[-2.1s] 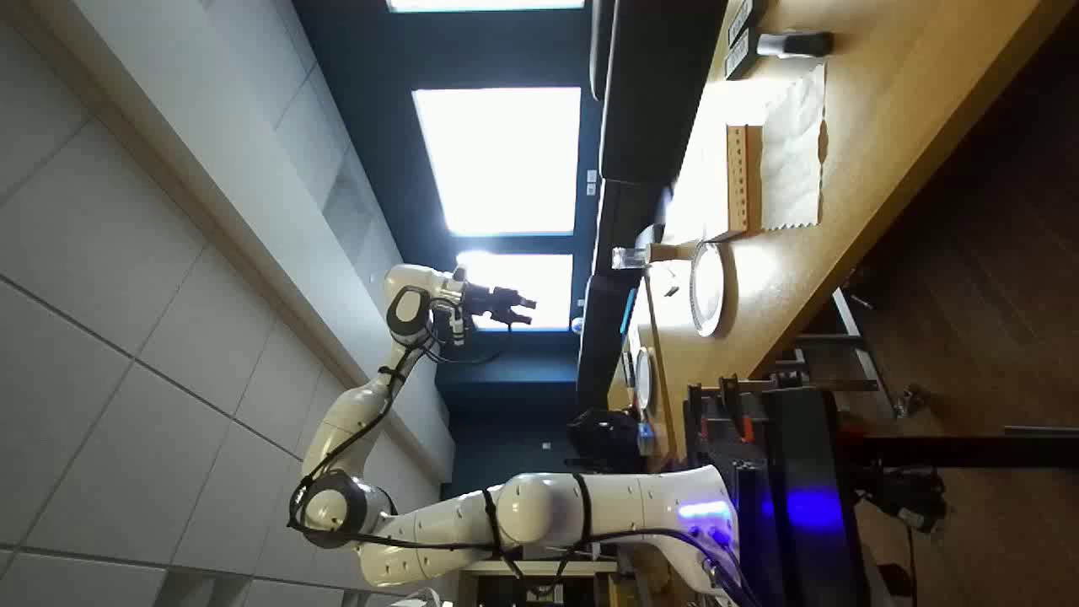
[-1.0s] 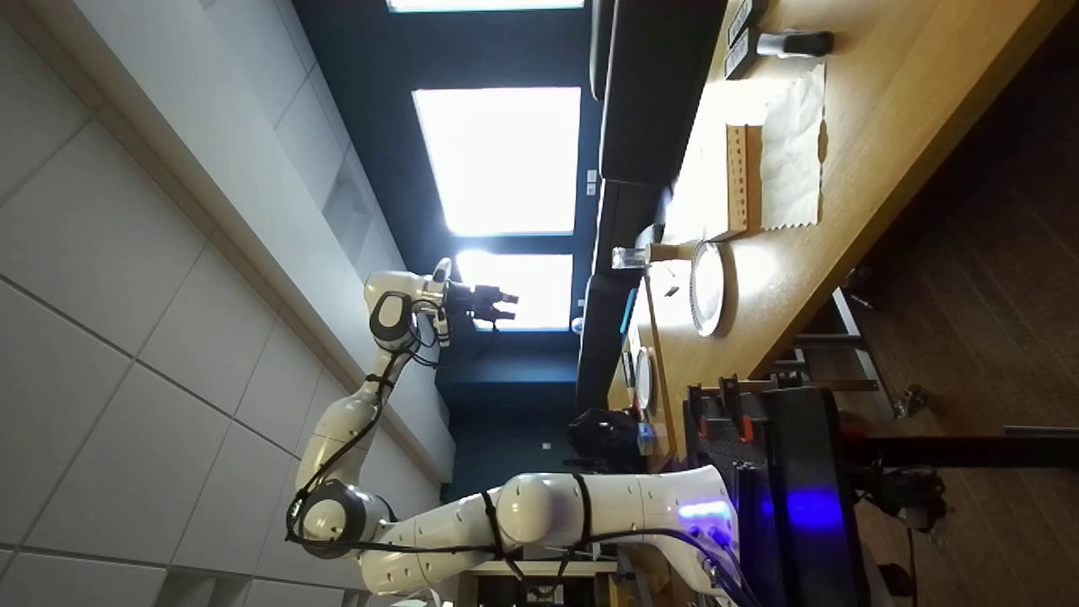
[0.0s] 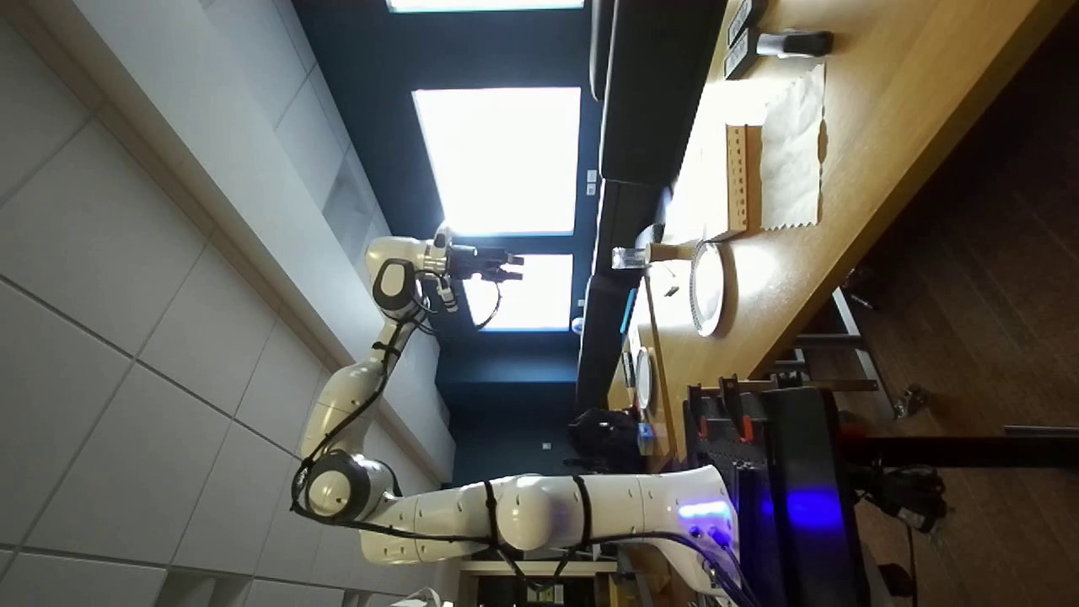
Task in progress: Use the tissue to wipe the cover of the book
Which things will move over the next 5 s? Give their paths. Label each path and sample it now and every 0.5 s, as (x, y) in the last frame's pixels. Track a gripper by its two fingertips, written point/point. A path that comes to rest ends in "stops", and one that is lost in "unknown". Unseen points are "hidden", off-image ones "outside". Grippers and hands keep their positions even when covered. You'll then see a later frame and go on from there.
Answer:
gripper: (525, 260)/(524, 275) (530, 222)/(529, 236) (531, 184)/(530, 198) (554, 159)/(552, 174) (582, 139)/(577, 153) (610, 124)/(602, 139) (650, 106)/(639, 122) (704, 106)/(687, 121) (745, 120)/(725, 133) (779, 135)/(754, 147) (802, 145)/(774, 157)

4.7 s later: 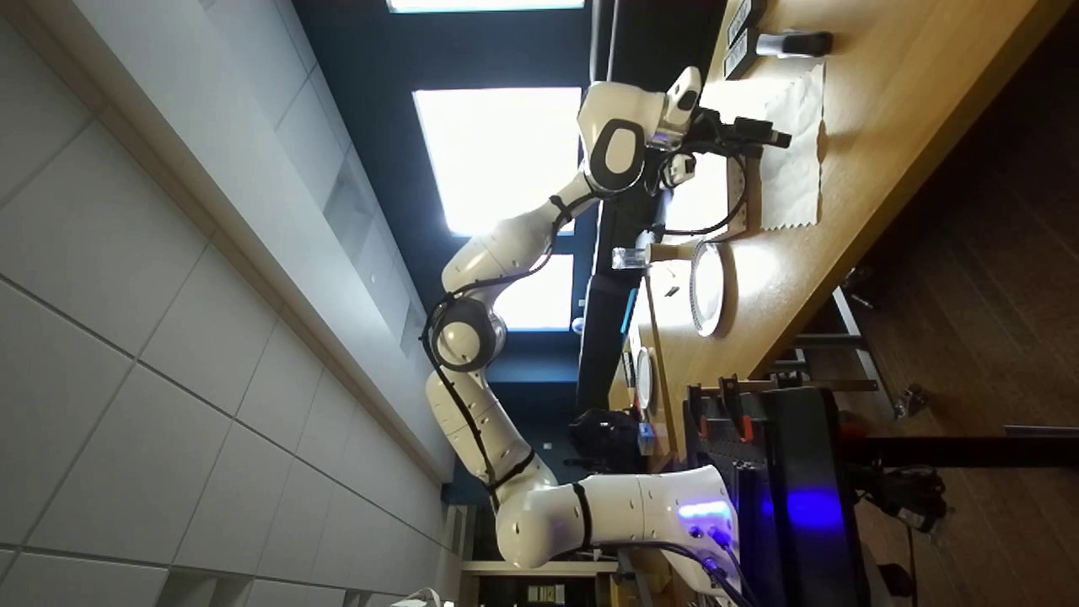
white paper tissue: (792, 152) (790, 149) (787, 147) (784, 148) (738, 134) (666, 166) (609, 201) (609, 214) (634, 206) (659, 196) (676, 188)
gripper: (790, 139)/(764, 151) (809, 147)/(780, 160) (806, 153)/(793, 159) (799, 156)/(798, 156) (755, 139)/(755, 139) (672, 162)/(672, 162) (614, 212)/(614, 212) (620, 215)/(620, 215) (649, 207)/(649, 207) (671, 197)/(671, 197) (681, 193)/(681, 193)

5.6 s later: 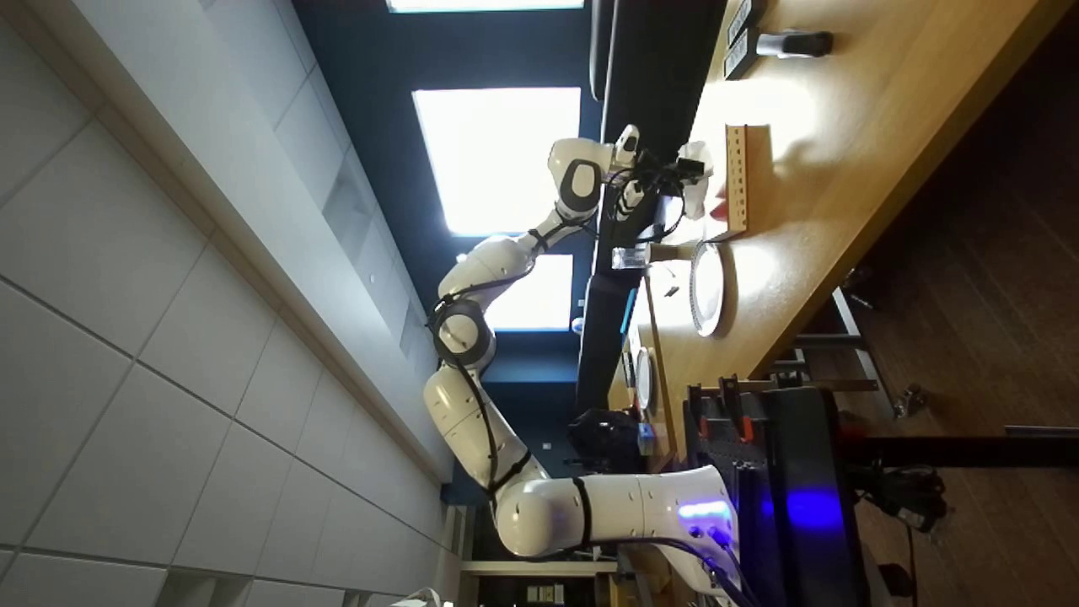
white paper tissue: (696, 179) (713, 182) (713, 185) (698, 213) (698, 219) (713, 189) (711, 185) (702, 186) (702, 170) (712, 145) (708, 160)
gripper: (708, 183)/(708, 183) (727, 188)/(727, 188) (728, 191)/(728, 191) (710, 213)/(710, 213) (709, 220)/(709, 220) (728, 189)/(728, 189) (728, 184)/(728, 184) (715, 193)/(715, 193) (718, 167)/(718, 167) (728, 144)/(728, 144) (721, 162)/(721, 162)

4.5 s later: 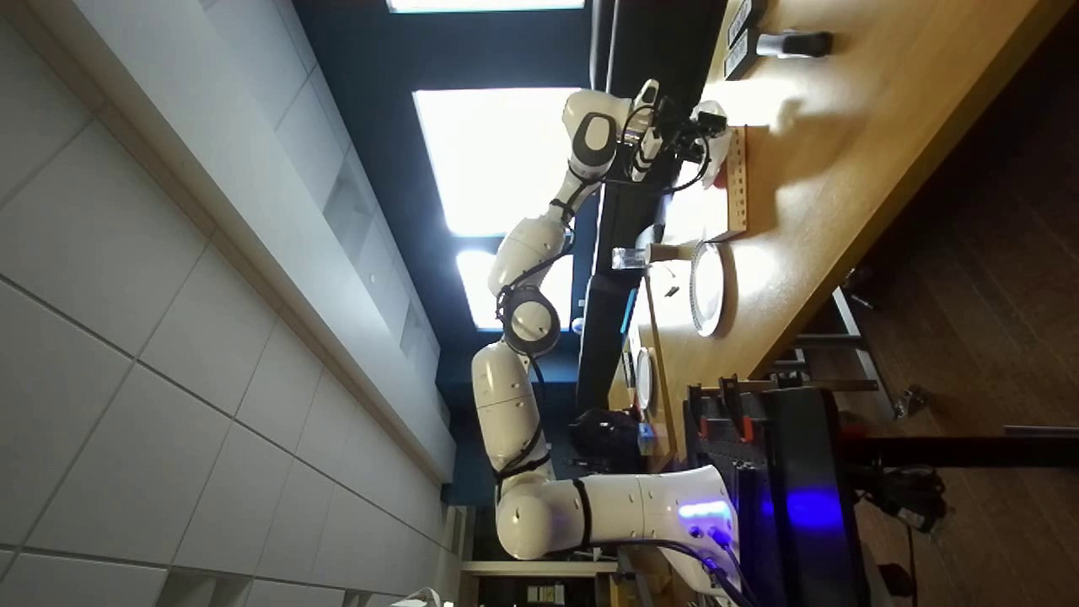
white paper tissue: (713, 143) (708, 160) (700, 165) (712, 157) (711, 160) (704, 171) (713, 159) (719, 153) (708, 173) (700, 198) (689, 209)
gripper: (728, 145)/(728, 145) (720, 163)/(720, 163) (713, 167)/(713, 167) (727, 156)/(727, 156) (724, 161)/(724, 161) (718, 172)/(718, 172) (727, 157)/(727, 157) (735, 156)/(735, 156) (724, 173)/(724, 173) (716, 201)/(716, 201) (704, 208)/(704, 208)

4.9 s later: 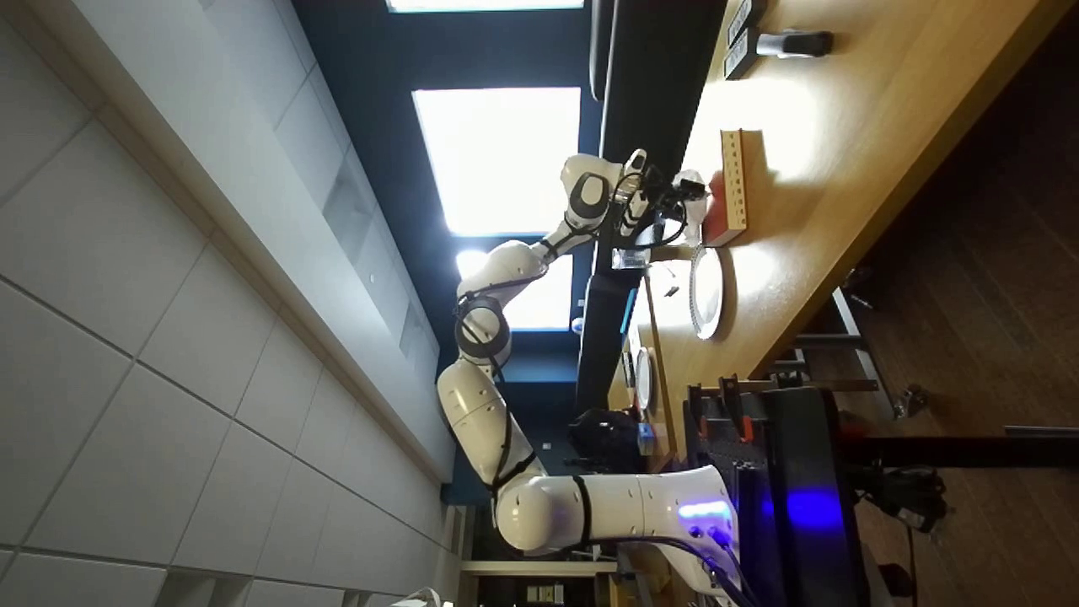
white paper tissue: (693, 207) (662, 217) (629, 233) (605, 252) (612, 298) (690, 368) (723, 381) stops
gripper: (706, 208)/(706, 208) (680, 220)/(680, 220) (646, 235)/(646, 235) (617, 253)/(617, 253) (598, 286)/(592, 287) (589, 298)/(579, 301) stops

